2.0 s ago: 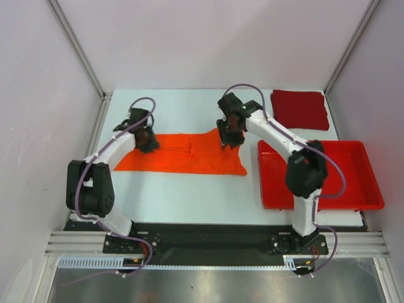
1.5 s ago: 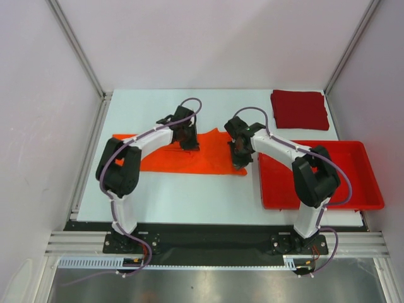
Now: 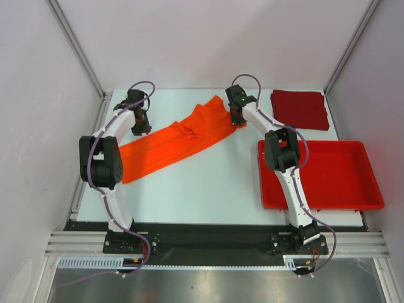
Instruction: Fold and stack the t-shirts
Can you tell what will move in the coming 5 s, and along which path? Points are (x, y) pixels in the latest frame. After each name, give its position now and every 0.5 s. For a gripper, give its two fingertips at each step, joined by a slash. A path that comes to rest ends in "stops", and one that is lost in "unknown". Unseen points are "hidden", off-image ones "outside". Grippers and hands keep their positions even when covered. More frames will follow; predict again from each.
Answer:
orange t-shirt: (179, 141) (179, 139) (179, 139) (179, 139) (182, 143) (189, 153) (189, 153) (189, 153) (188, 152) stops
robot's left gripper: (142, 134)/(146, 133) (126, 152)/(129, 151) (117, 141)/(120, 139) (108, 141)/(111, 138) (110, 146)/(114, 143) (129, 150)/(134, 148) (165, 133)/(170, 132) (179, 131)/(182, 130) (173, 139)/(177, 139) (168, 147)/(172, 146) (159, 158)/(160, 158)
robot's right gripper: (240, 124)/(240, 124) (228, 117)/(241, 115) (156, 146)/(159, 145) (151, 166)/(154, 165) (169, 172)/(171, 172) (211, 190)/(213, 189) (219, 150)/(223, 150) (211, 107)/(216, 108) (207, 114)/(207, 114) (190, 115)/(190, 115) (194, 103)/(198, 105)

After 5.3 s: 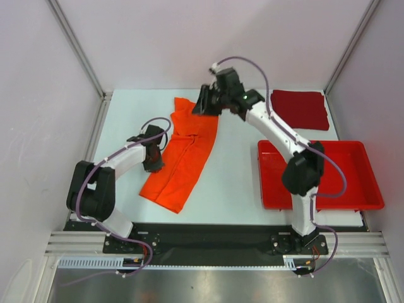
orange t-shirt: (185, 153) (185, 153) (186, 154) (188, 155) (193, 158) (195, 164) stops
robot's left gripper: (156, 171)/(156, 171) (154, 185)/(154, 185) (155, 187)/(155, 186) (165, 191)/(165, 190) (182, 200)/(182, 200) (174, 221)/(179, 217) (163, 224)/(172, 218) (155, 228)/(165, 222) (157, 224)/(167, 219) (160, 221)/(169, 217) (163, 222)/(170, 219)
robot's right gripper: (192, 114)/(197, 115) (191, 189)/(192, 189) (182, 192)/(183, 192) (187, 198)/(187, 198) (213, 202)/(213, 202) (221, 202)/(222, 201) (217, 223)/(227, 222) (211, 221)/(219, 224) (212, 219)/(219, 221) (210, 218)/(215, 220) (209, 218)/(214, 219)

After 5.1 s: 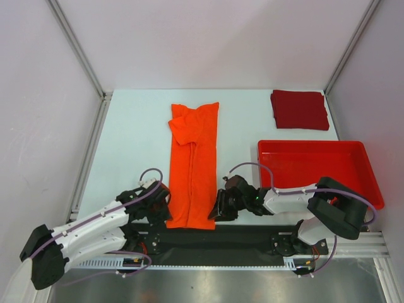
orange t-shirt: (193, 166) (193, 165) (193, 164) (193, 163) (193, 151) (193, 144) (193, 143) (194, 142) stops
robot's left gripper: (164, 221)/(171, 218) (168, 221)/(172, 219) (170, 219)/(170, 219) (170, 210)/(170, 210) (174, 172)/(174, 172) (178, 160)/(178, 160) (177, 156)/(177, 156) (171, 152)/(179, 150) (165, 159)/(170, 158) (163, 167)/(168, 165) (162, 170)/(166, 168)
robot's right gripper: (209, 218)/(214, 219) (208, 218)/(212, 219) (213, 220)/(213, 220) (212, 214)/(212, 214) (208, 168)/(208, 168) (211, 157)/(211, 157) (211, 151)/(211, 151) (210, 149)/(213, 150) (204, 153)/(211, 153) (195, 166)/(202, 166) (193, 153)/(200, 153)

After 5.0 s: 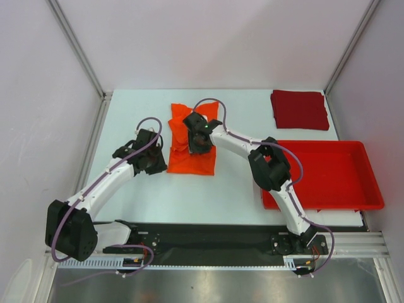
robot's left gripper: (162, 170)/(166, 168) (163, 171)/(167, 169) (173, 155)/(177, 154) (176, 165)/(178, 165) (176, 174)/(177, 174) (178, 149)/(181, 148) (182, 157)/(182, 157) (183, 158)/(183, 158) (177, 150)/(177, 150) (173, 144)/(174, 144) (175, 139)/(176, 139)
robot's right gripper: (193, 153)/(200, 153) (194, 139)/(201, 139) (203, 152)/(211, 151) (206, 158)/(212, 157) (217, 172)/(222, 172) (208, 144)/(214, 143) (206, 144)/(206, 144) (204, 146)/(204, 146) (201, 141)/(201, 141) (205, 134)/(211, 134) (208, 135)/(215, 134)

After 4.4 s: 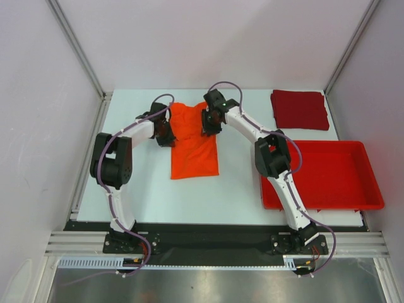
robot's left gripper: (174, 145)/(174, 145) (174, 138)/(175, 137) (177, 144)/(178, 144) (177, 145)/(178, 144) (177, 146)/(178, 146) (173, 146)/(179, 144) (161, 165)/(171, 161) (167, 178)/(176, 172) (169, 179)/(176, 174) (172, 178)/(176, 175) (173, 177)/(176, 175)
robot's right gripper: (203, 135)/(208, 135) (208, 135)/(215, 135) (208, 134)/(213, 134) (208, 137)/(212, 137) (213, 136)/(213, 136) (212, 142)/(222, 142) (216, 165)/(229, 166) (213, 170)/(223, 173) (214, 169)/(221, 172) stops

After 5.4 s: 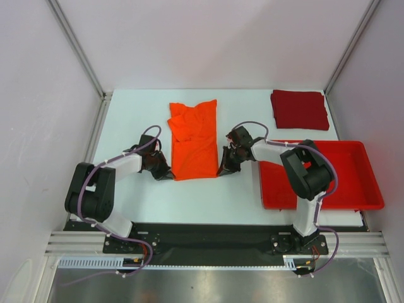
orange t-shirt: (194, 141) (199, 160) (198, 149) (198, 145) (198, 141) (198, 140) (198, 136) stops
robot's left gripper: (174, 177)/(174, 177) (175, 197)/(175, 197) (173, 159)/(173, 159) (177, 135)/(177, 135) (178, 122)/(178, 122) (179, 122)/(179, 122) (179, 119)/(179, 119) (172, 107)/(180, 103) (187, 119)/(187, 119) (187, 124)/(187, 124) (179, 122)/(179, 122)
robot's right gripper: (218, 175)/(218, 175) (226, 192)/(226, 192) (223, 158)/(223, 158) (219, 133)/(219, 133) (220, 124)/(220, 124) (220, 122)/(220, 122) (220, 120)/(220, 120) (218, 110)/(225, 114) (209, 121)/(209, 121) (212, 124)/(212, 124) (224, 120)/(227, 121)

